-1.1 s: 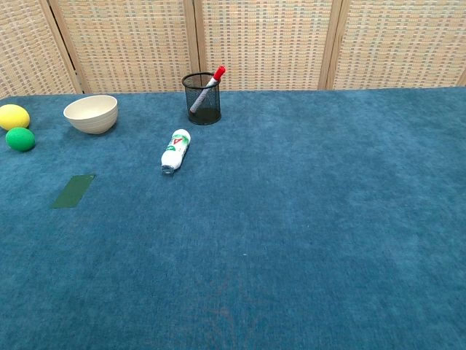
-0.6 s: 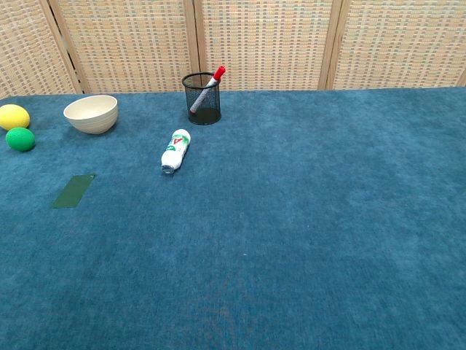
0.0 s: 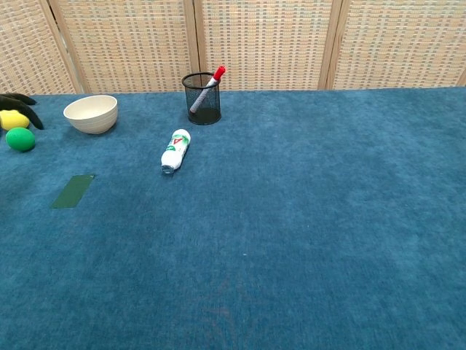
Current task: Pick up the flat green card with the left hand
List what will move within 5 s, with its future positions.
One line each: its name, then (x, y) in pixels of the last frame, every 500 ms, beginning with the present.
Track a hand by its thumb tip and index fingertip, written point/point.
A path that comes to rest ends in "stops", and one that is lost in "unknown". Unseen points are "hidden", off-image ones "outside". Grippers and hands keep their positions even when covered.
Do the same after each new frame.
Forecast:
left robot hand: (1, 121)/(42, 128) (49, 139)/(81, 155) (63, 152)/(91, 167) (67, 155)/(93, 171) (64, 157)/(85, 175) (60, 158)/(79, 175) (70, 176)/(80, 174) (76, 175)/(84, 172) (81, 173)/(85, 174) (80, 175)/(85, 176) (79, 176)/(86, 173)

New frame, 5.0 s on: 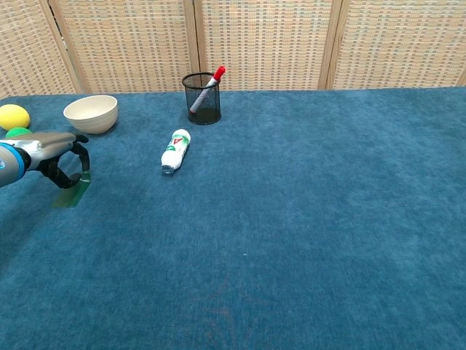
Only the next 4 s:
flat green card: (74, 190) (73, 190) (73, 189) (70, 187) (68, 186) (68, 179) (52, 141) hidden hidden
left robot hand: (79, 176)/(86, 173) (81, 175)/(84, 174) (80, 173)/(84, 173) (76, 169)/(80, 168) (69, 166)/(74, 165) (65, 155)/(71, 152) (45, 114)/(52, 110) outside outside

